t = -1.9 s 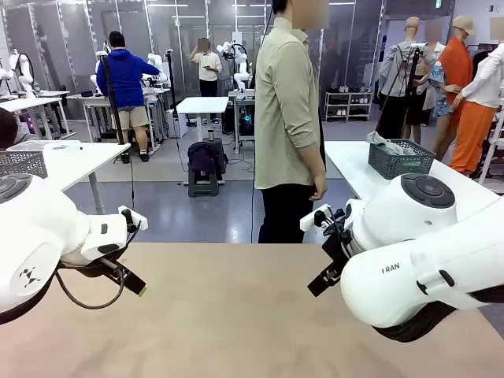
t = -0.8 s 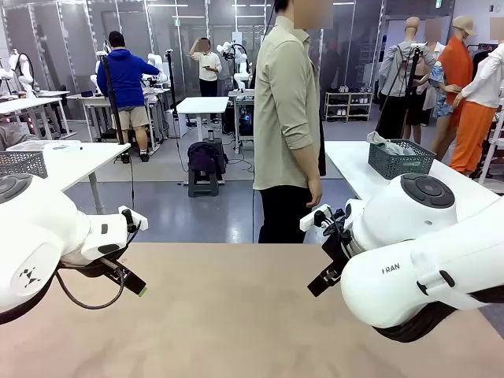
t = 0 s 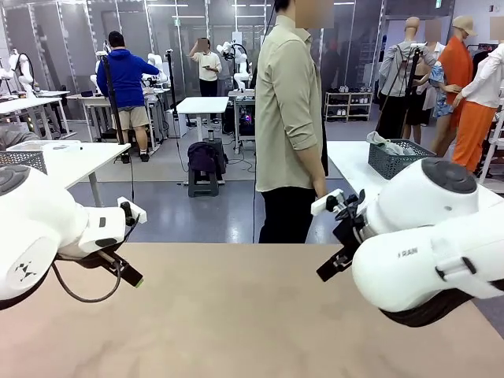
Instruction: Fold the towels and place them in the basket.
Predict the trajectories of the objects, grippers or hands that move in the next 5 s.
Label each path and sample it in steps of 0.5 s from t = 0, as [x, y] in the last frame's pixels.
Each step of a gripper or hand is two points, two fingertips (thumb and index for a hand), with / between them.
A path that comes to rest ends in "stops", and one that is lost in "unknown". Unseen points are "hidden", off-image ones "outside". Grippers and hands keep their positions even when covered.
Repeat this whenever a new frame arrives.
hand on the left: [325, 201]/[316, 206] [324, 201]/[314, 205] [323, 201]/[312, 205] [321, 201]/[310, 205] [320, 202]/[310, 206] [320, 201]/[310, 205] [317, 200]/[306, 204] [316, 197]/[305, 201] [315, 194]/[304, 198] [317, 193]/[306, 196] [328, 191]/[318, 194]
robot's left gripper: [138, 283]/[114, 264] [131, 230]/[105, 212] [75, 178]/[53, 161] [11, 182]/[2, 166] [8, 191]/[2, 176] [4, 191]/outside outside outside outside outside outside
robot's right gripper: [351, 258]/[323, 276] [395, 230]/[364, 245] [479, 210]/[444, 226] outside/[476, 205] outside/[471, 205] outside/[471, 204] outside outside outside outside outside

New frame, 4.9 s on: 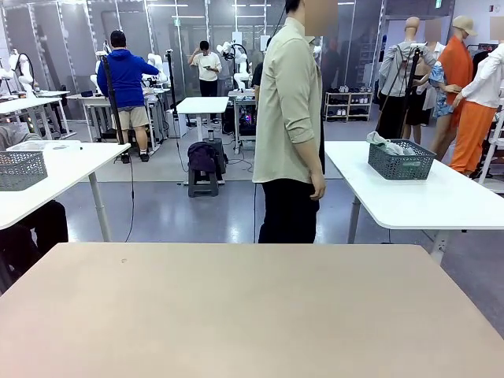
green towel with white tag: hidden hidden hidden hidden hidden hidden hidden [387, 121] [374, 133] [370, 137] [370, 136]
dark gray plastic basket: [401, 159] [401, 159] [399, 159] [395, 159] [382, 138] [394, 114] [400, 100] [400, 92] [398, 118] [398, 160] [433, 185]
green towel: [396, 151] [396, 151] [395, 152] [392, 153] hidden [391, 109] [393, 118] [389, 127] [378, 144] [374, 151] [374, 151]
blue-gray towel: [386, 145] [386, 145] hidden hidden hidden [386, 101] [385, 106] [367, 126] [350, 143] hidden hidden
hand on the left: [322, 195]/[311, 198] [351, 175]/[343, 181] [382, 163]/[377, 171] [402, 153]/[400, 164] [391, 129]/[395, 139] [402, 108]/[407, 114] [406, 97]/[412, 101] [407, 89]/[414, 93] [408, 108]/[414, 114] [406, 148]/[408, 158] [342, 197]/[336, 206]
hand on the right: outside outside outside [378, 135]/[382, 139] outside [373, 95]/[377, 98] [373, 93]/[378, 94] [373, 88]/[380, 93] outside [386, 152]/[392, 154] [413, 159]/[424, 160]

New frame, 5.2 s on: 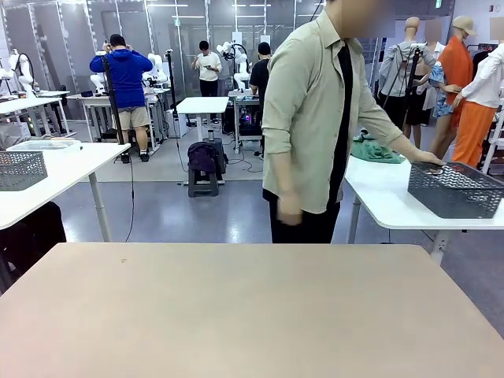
green towel with white tag: [369, 136] hidden [370, 135] [370, 135] [370, 135] [373, 115] [347, 124] [314, 143] [279, 162] [237, 183] [229, 209]
hand on the left: [300, 217]/[291, 224] [308, 207]/[301, 214] [329, 204]/[322, 210] [336, 207]/[326, 212] [303, 223]/[290, 227] [318, 209]/[307, 214] [309, 187]/[304, 195] [291, 165]/[293, 175] [268, 150]/[273, 162] [225, 164]/[223, 172] [185, 172]/[185, 181]
hand on the right: [432, 163]/[445, 164] [422, 162]/[425, 168] [381, 154]/[381, 160] [365, 132]/[369, 136] [361, 129]/[364, 136] [369, 98]/[373, 103] [346, 99]/[347, 103] [314, 109]/[313, 114] [282, 121]/[279, 127] [252, 144]/[250, 149] [270, 166]/[265, 175]

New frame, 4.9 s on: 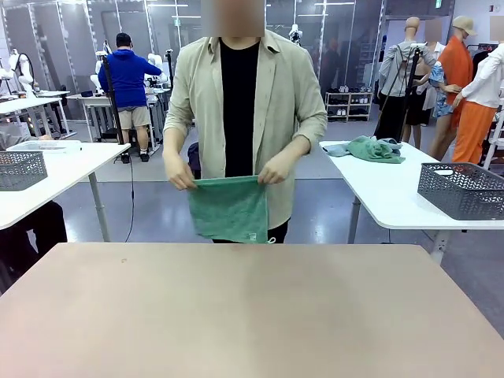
green towel with white tag: [230, 209] [227, 208] [223, 322] [223, 319] [223, 316] stops
hand on the left: [193, 180]/[194, 187] [152, 143]/[148, 156] [161, 263]/[160, 276] [165, 250]/[163, 261] [169, 236]/[167, 246] [173, 223]/[170, 232] [215, 237]/[209, 245] [263, 223]/[256, 229] [337, 200]/[328, 206] [336, 215]/[325, 220] outside
hand on the right: [263, 173]/[258, 181] [298, 137]/[294, 149] [294, 265]/[291, 278] [298, 243]/[297, 254] [302, 221]/[304, 231] [306, 198]/[311, 207] [304, 186]/[308, 196] [322, 170]/[326, 177] [352, 139]/[359, 140] [357, 139]/[362, 141] outside
robot's left gripper: outside outside outside outside outside outside outside [12, 134]/[35, 107] [26, 189]/[55, 157] [27, 196]/[57, 164] [28, 196]/[57, 164]
robot's right gripper: outside outside outside outside outside outside outside [412, 123]/[427, 166] [375, 192]/[396, 239] [371, 195]/[391, 241] [371, 195]/[391, 241]

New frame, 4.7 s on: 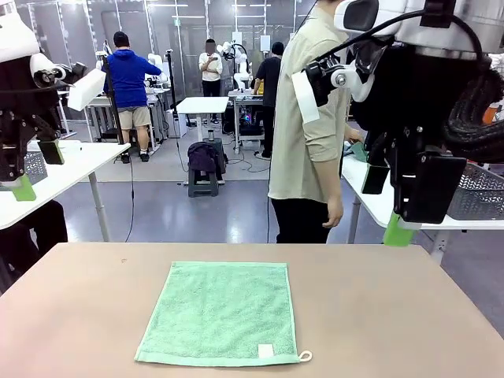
green towel: [372, 150] hidden hidden hidden hidden hidden [368, 143] [375, 143] [396, 138] [387, 154] [373, 170]
hand on the left: [336, 221]/[324, 226] outside outside outside outside outside [386, 113]/[391, 116] [400, 106]/[406, 108] [406, 112]/[411, 115] [383, 141]/[382, 146] [363, 166]/[356, 175]
hand on the right: [358, 139]/[364, 142] outside outside outside outside outside [355, 107]/[360, 111] [373, 96]/[377, 102] [377, 99]/[381, 104] outside outside
robot's left gripper: [27, 196]/[57, 164] [34, 199]/[63, 167] [99, 256]/[122, 221] [118, 343]/[140, 302] [125, 373]/[145, 332] [131, 372]/[149, 332] [131, 374]/[149, 333] [130, 376]/[148, 336] outside/[151, 344] outside/[152, 346] outside/[153, 352]
robot's right gripper: [371, 195]/[391, 241] [367, 199]/[386, 245] [328, 257]/[338, 302] [312, 306]/[319, 353] [298, 338]/outside [290, 341]/outside [288, 341]/outside [288, 341]/outside [289, 342]/outside [287, 344]/outside [287, 353]/[288, 376]

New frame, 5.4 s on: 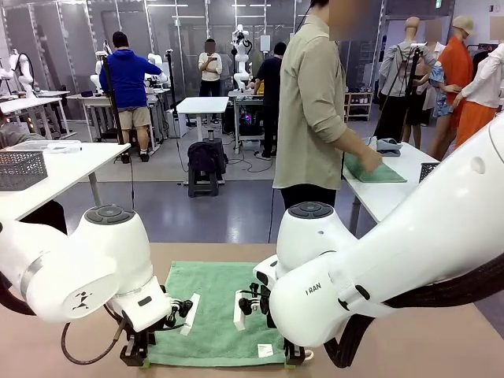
green towel with white tag: [223, 313] [222, 315] [222, 314] [222, 307] [222, 297] [222, 291] [222, 288] [223, 289] [223, 288] stops
hand on the left: [380, 161]/[373, 171] [400, 160]/[395, 169] [406, 166]/[400, 174] [407, 171]/[402, 178] [406, 173]/[402, 180] outside outside outside outside outside outside
robot's left gripper: [147, 364]/[151, 353] [149, 359]/[150, 357] [153, 353]/[154, 351] [147, 339]/[148, 337] [155, 302]/[155, 301] [160, 273]/[160, 272] [163, 266]/[163, 265] [163, 266]/[163, 265] [170, 265]/[171, 264] [174, 262]/[174, 261] [176, 263]/[176, 262]
robot's right gripper: [287, 359]/[288, 366] [287, 360]/[287, 361] [286, 354]/[286, 356] [286, 339]/[286, 341] [283, 302]/[283, 304] [279, 273]/[279, 274] [277, 265]/[277, 266] stops

